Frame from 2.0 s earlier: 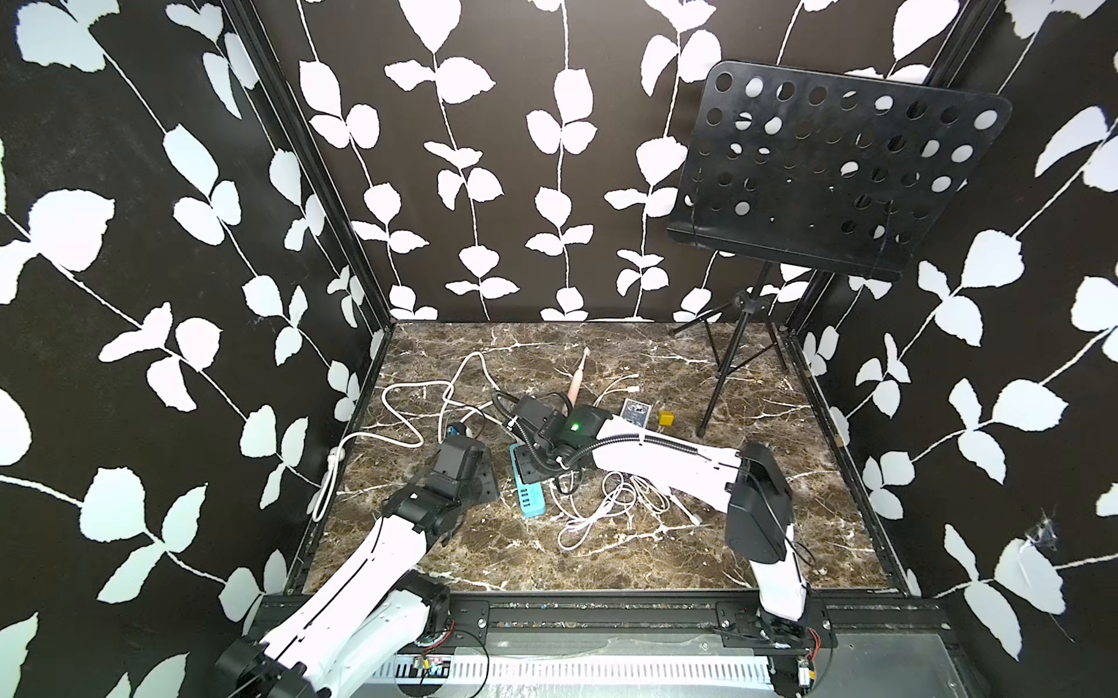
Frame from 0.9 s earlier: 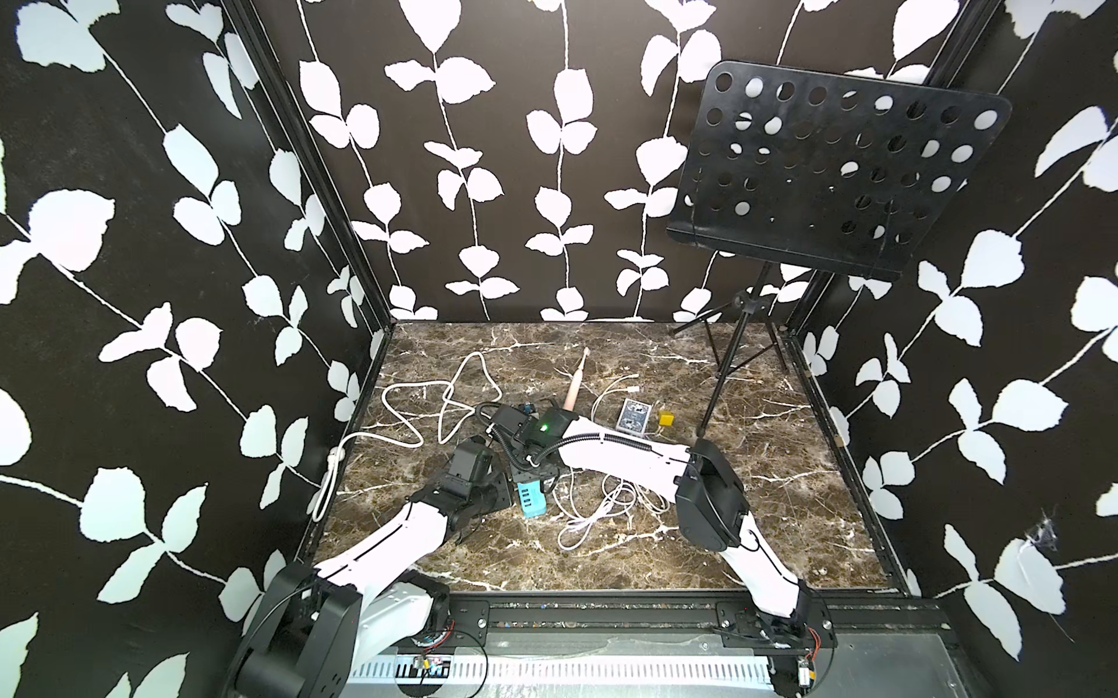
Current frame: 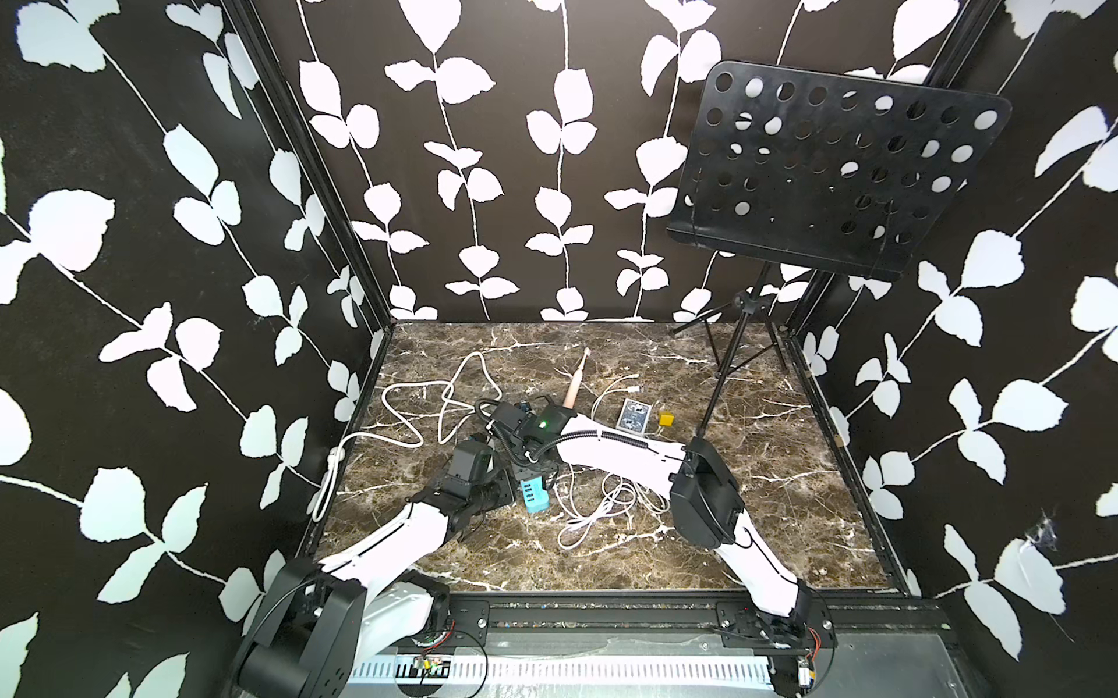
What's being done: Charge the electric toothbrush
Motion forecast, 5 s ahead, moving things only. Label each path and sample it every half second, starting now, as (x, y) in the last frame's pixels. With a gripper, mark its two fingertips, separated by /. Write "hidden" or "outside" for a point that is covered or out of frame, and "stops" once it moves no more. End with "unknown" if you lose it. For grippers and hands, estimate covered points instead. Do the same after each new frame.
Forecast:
white charging cable: (643, 485) (643, 485) (643, 485) (643, 485) (643, 485) (643, 485) (643, 485) (643, 485) (646, 484) (649, 471) (666, 465)
left gripper: (519, 497)/(514, 482) (512, 490)/(507, 475) (508, 472)/(504, 453) (527, 450)/(529, 429) (539, 430)/(544, 409) (544, 426)/(550, 405) (545, 426)/(550, 405) (543, 426)/(548, 405) (543, 425)/(549, 404) (571, 412)/(578, 391) (622, 415)/(630, 397)
right gripper: (521, 475)/(533, 471) (521, 478)/(533, 475) (537, 468)/(549, 463) (593, 454)/(609, 452) (594, 415)/(608, 415) (588, 409)/(602, 409) (587, 416)/(599, 416) (591, 424)/(598, 424) (599, 426)/(606, 426) (626, 410)/(629, 405) (659, 410)/(659, 404)

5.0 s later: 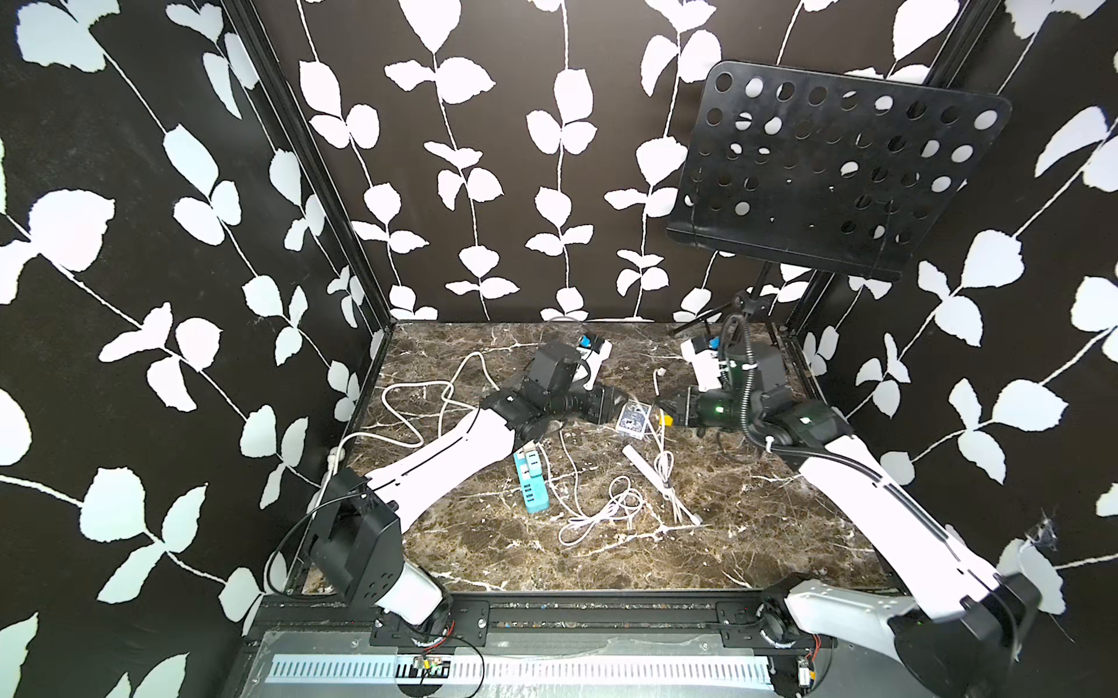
white charging cable: (666, 464) (678, 469) (678, 472) (673, 465) (664, 461) (674, 457) (705, 436) (701, 454) stops
left gripper: (620, 417)/(629, 398) (641, 391)/(646, 379) (624, 411)/(629, 397) (616, 414)/(623, 401) (623, 410)/(629, 396) (627, 412)/(632, 398) (627, 413)/(636, 399) (643, 433)/(652, 424) (636, 438)/(648, 429) (635, 440)/(647, 430) (630, 445)/(642, 434)
right gripper: (659, 410)/(659, 403) (662, 415)/(662, 410) (666, 415)/(666, 410) (664, 405)/(664, 400) (662, 397)/(662, 391) (670, 394)/(670, 388) (700, 388)/(702, 381) (679, 435)/(679, 426) (657, 438)/(658, 429) (649, 431)/(652, 422) (644, 424)/(648, 416)

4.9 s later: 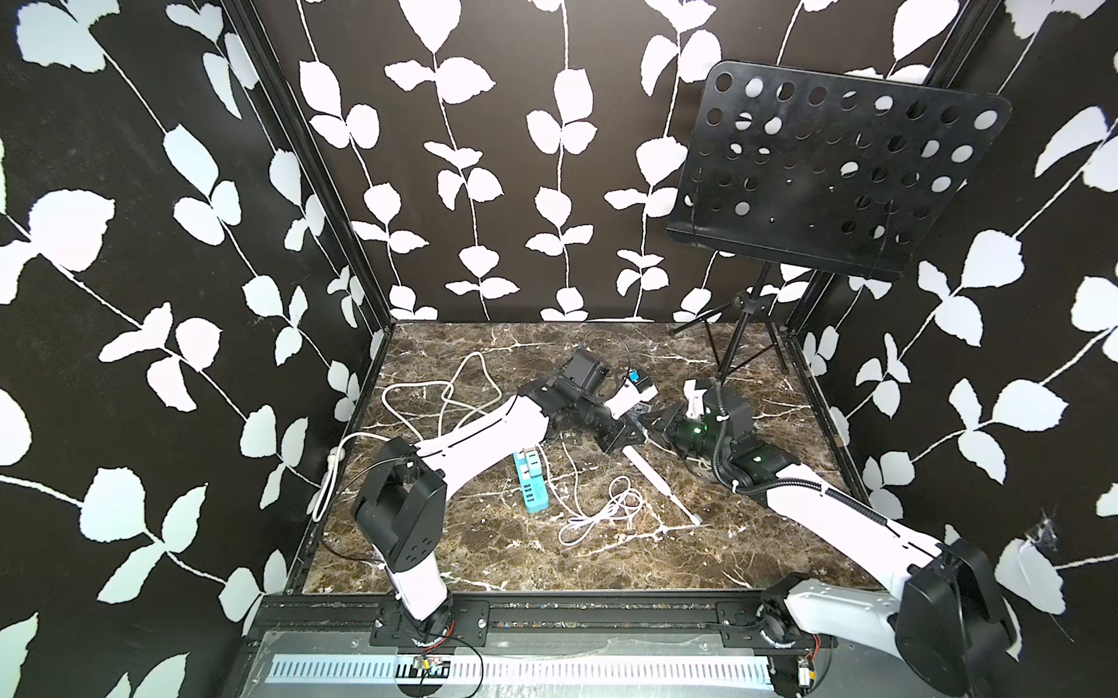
white charging cable: (701, 462) (701, 459) (685, 448) (674, 443) (699, 454) (690, 453) (683, 451) (693, 455) (682, 460) stops
left gripper: (634, 441)/(646, 431) (619, 453)/(632, 442) (625, 446)/(634, 434) (639, 431)/(643, 419) (661, 416)/(665, 406) (668, 419)/(671, 410) (671, 418)/(674, 409) (671, 414)/(674, 403) (670, 409)/(675, 399) (667, 415)/(674, 404) (648, 429)/(656, 415)
right gripper: (645, 426)/(648, 417) (643, 421)/(648, 414) (648, 407)/(651, 399) (657, 395)/(657, 387) (662, 393)/(661, 384) (664, 392)/(662, 383) (664, 390)/(662, 381) (667, 392)/(665, 384) (675, 398)/(675, 389) (673, 402)/(673, 393) (667, 404)/(667, 395)

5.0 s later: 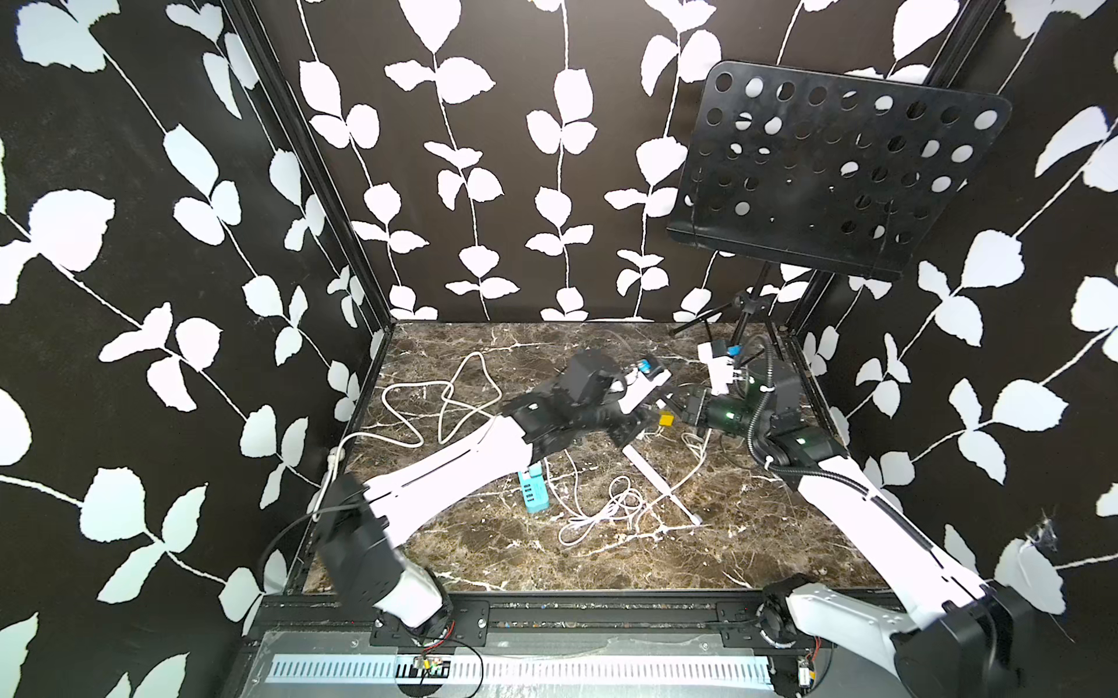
white charging cable: (676, 464) (617, 475) (583, 478) (580, 483) (576, 489) stops
left gripper: (639, 433)/(648, 419) (528, 454)/(535, 435) (496, 468)/(498, 447) (501, 468)/(501, 448) stops
right gripper: (666, 403)/(666, 394) (578, 421)/(580, 414) (531, 440)/(533, 433) (530, 444)/(532, 438) (530, 449)/(532, 443) (529, 454)/(531, 448) stops

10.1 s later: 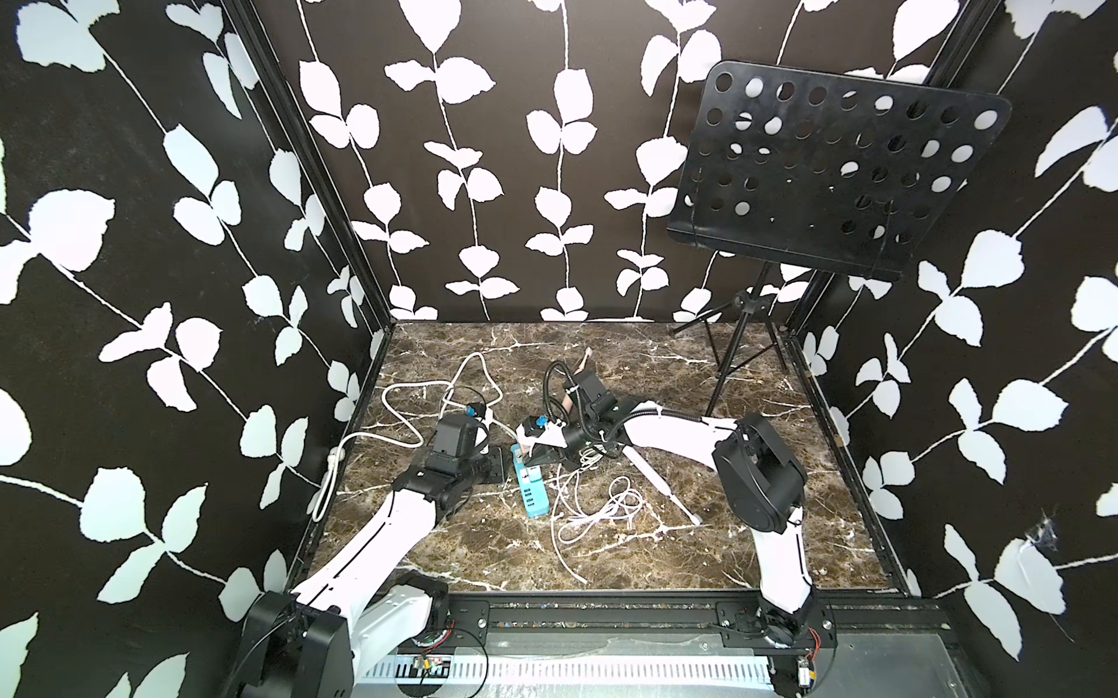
white charging cable: (571, 496) (571, 496) (571, 497) (572, 498) (573, 503) (574, 504) (573, 504) (573, 505) (573, 503) (575, 485) (585, 475)
left gripper: (508, 476)/(507, 455) (508, 476)/(507, 455) (508, 476)/(507, 455) (508, 476)/(507, 455) (508, 476)/(506, 455) (505, 477)/(504, 456) (500, 478)/(500, 457) (500, 478)/(500, 457) (504, 473)/(506, 452) (526, 453)/(538, 436) (566, 443)/(576, 433)
right gripper: (526, 464)/(528, 459) (526, 465)/(528, 459) (528, 466)/(529, 461) (530, 467)/(531, 461) (537, 473)/(539, 464) (534, 470)/(536, 462) (532, 468)/(534, 461) (536, 470)/(537, 463) (544, 461)/(545, 454) (563, 435)/(565, 428) (576, 431)/(578, 424)

